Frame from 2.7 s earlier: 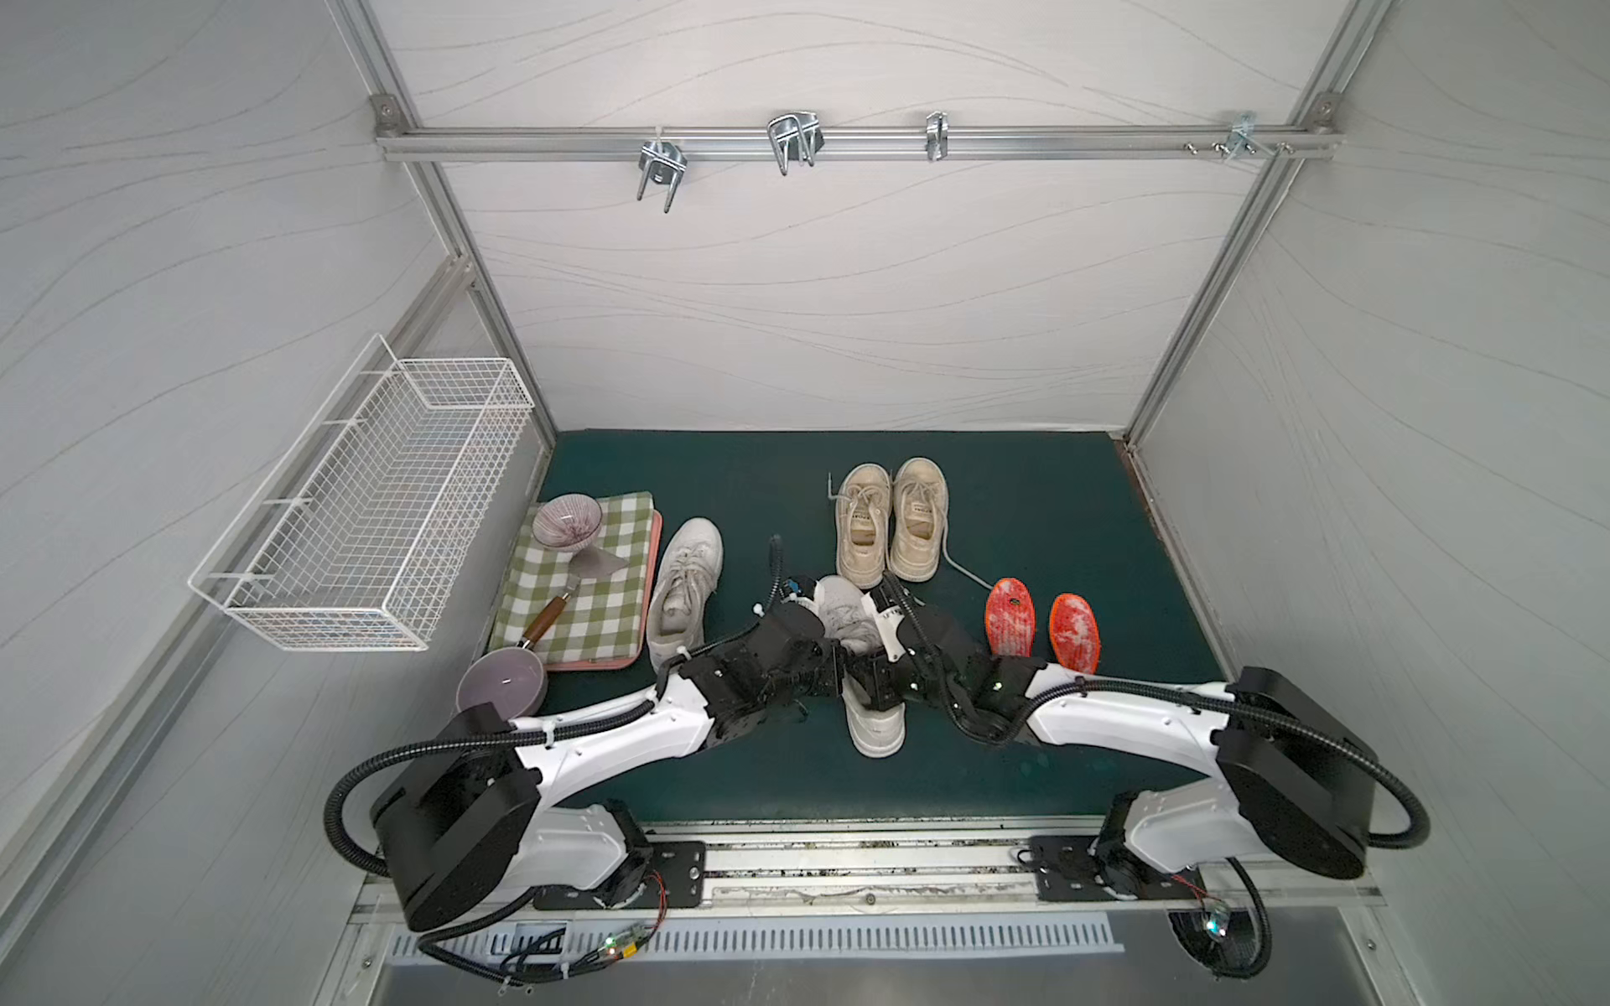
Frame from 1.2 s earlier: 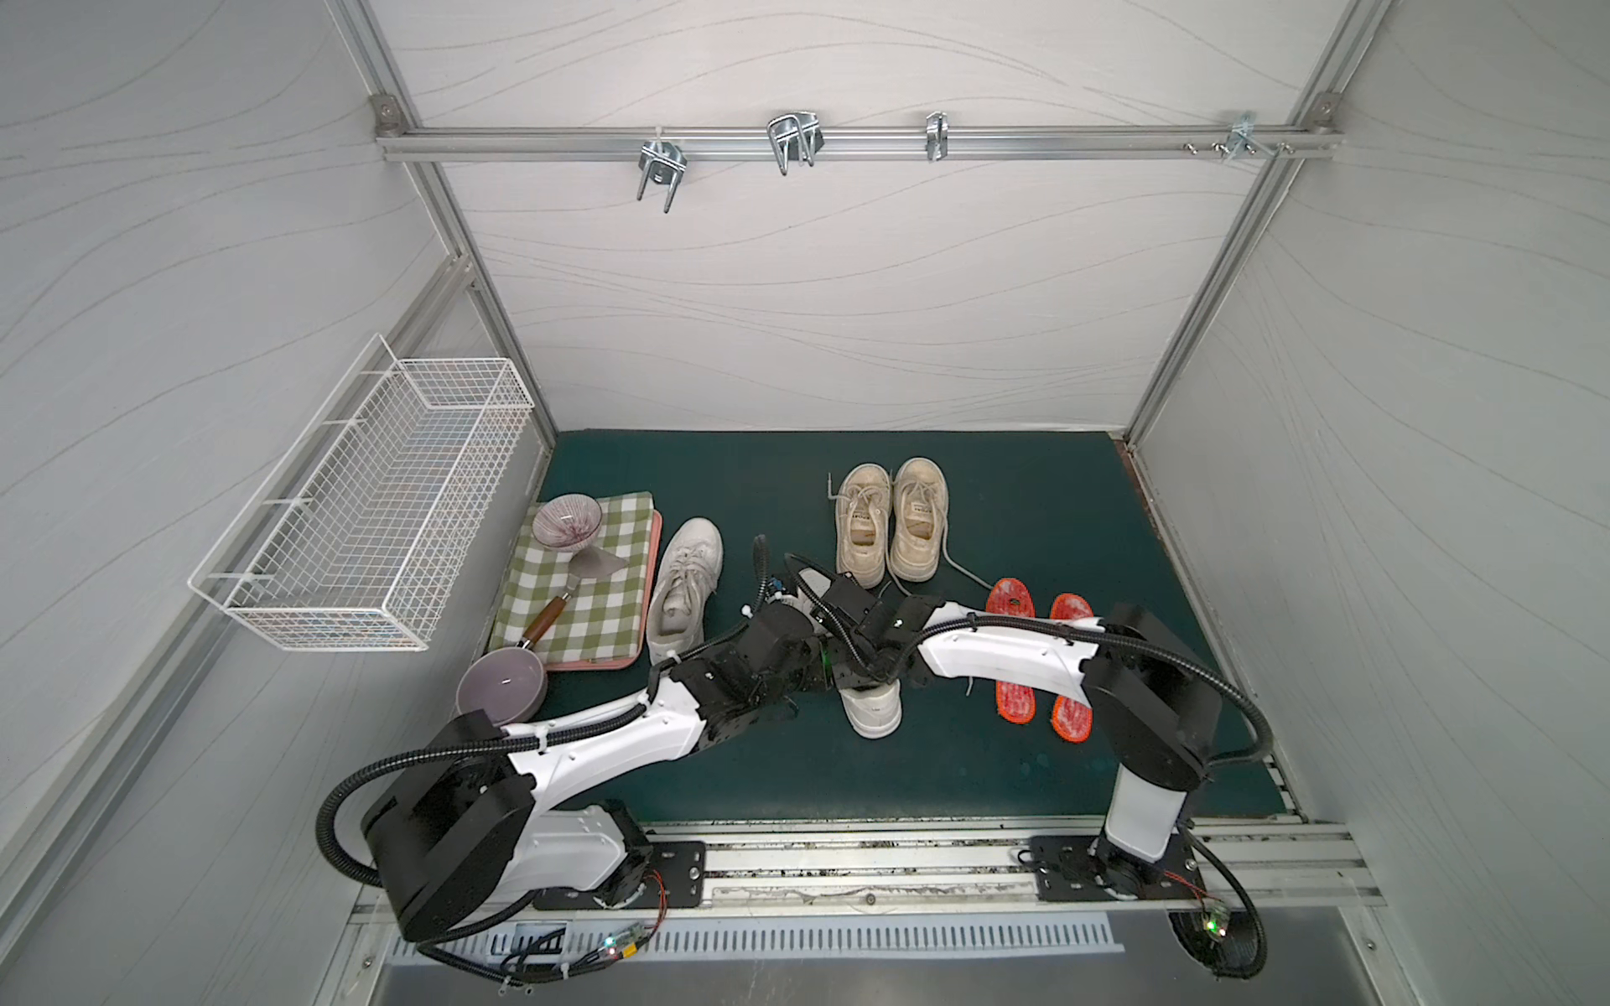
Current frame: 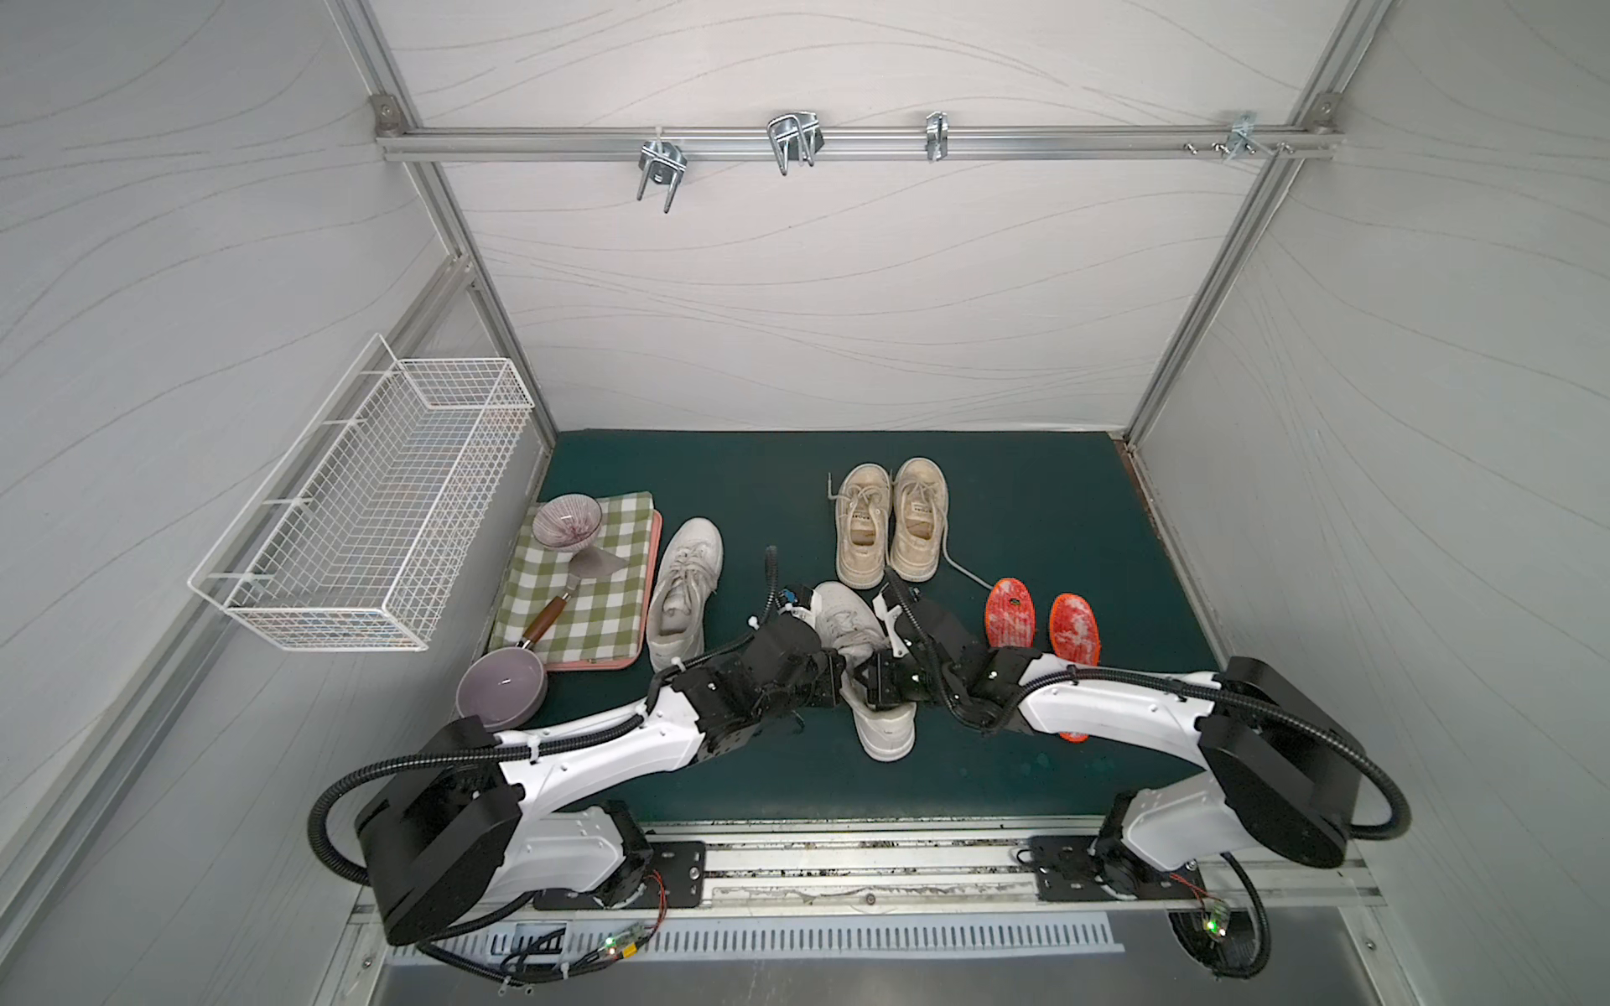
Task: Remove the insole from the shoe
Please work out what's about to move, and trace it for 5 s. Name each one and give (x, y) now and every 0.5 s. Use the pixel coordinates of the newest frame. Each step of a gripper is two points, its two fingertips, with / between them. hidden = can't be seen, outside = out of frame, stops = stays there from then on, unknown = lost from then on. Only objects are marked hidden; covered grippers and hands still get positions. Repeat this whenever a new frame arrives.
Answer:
white sneaker: (863, 672) (864, 663) (865, 655) (863, 652) (835, 652) (794, 645) (787, 592) (800, 539) (813, 522) stops
white insole: (865, 677) (866, 670) (868, 664) (873, 670) (916, 652) (975, 614) (968, 648) (964, 666) stops
left gripper: (848, 687)/(838, 692) (845, 677)/(836, 682) (842, 668)/(834, 673) (837, 665)/(830, 670) (811, 665)/(803, 669) (777, 657)/(767, 659) (772, 588)/(762, 591) (786, 531)/(776, 534) (801, 511)/(789, 514) (769, 538)/(749, 540) (714, 594)/(695, 597)
right gripper: (853, 672)/(863, 689) (852, 664)/(859, 678) (851, 657)/(854, 666) (863, 655)/(866, 662) (916, 644)/(918, 652) (978, 625)/(980, 636) (966, 650)/(969, 661) (957, 666)/(961, 681) (957, 660)/(962, 683) (946, 652)/(955, 681) (936, 665)/(951, 697)

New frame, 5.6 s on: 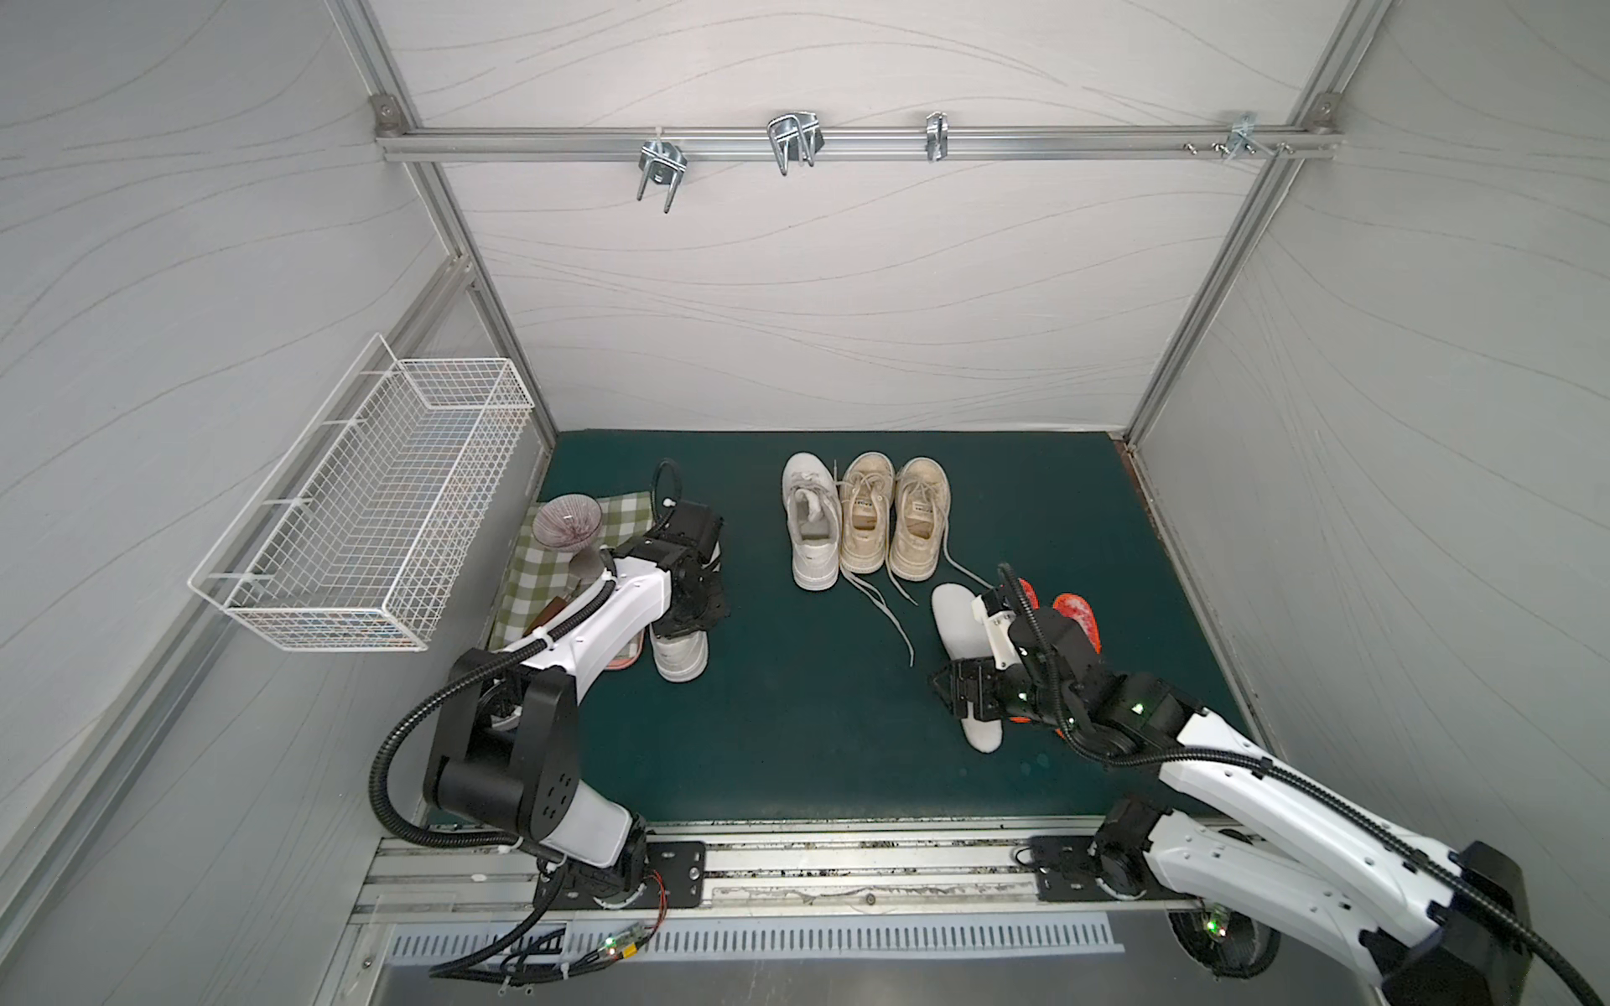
white sneaker: (684, 599) (709, 631) (736, 659) (763, 678) (772, 684) (773, 683) (779, 680) (789, 680) (800, 690) (808, 689) (813, 684)
left gripper: (714, 619)/(704, 621) (743, 654)/(733, 658) (764, 686)/(752, 692) (776, 703)/(758, 713) (772, 709)/(753, 721) (765, 709)/(749, 721) (770, 708)/(757, 718) (782, 712)/(770, 721) (795, 724)/(785, 732) (803, 725)/(793, 732) (808, 722)/(797, 729)
right gripper: (931, 677)/(951, 712) (929, 677)/(949, 712) (924, 676)/(944, 711) (914, 675)/(934, 710) (895, 689)/(918, 724) (875, 704)/(901, 739) (854, 704)/(878, 738) (828, 700)/(848, 732) (815, 701)/(831, 732) stops

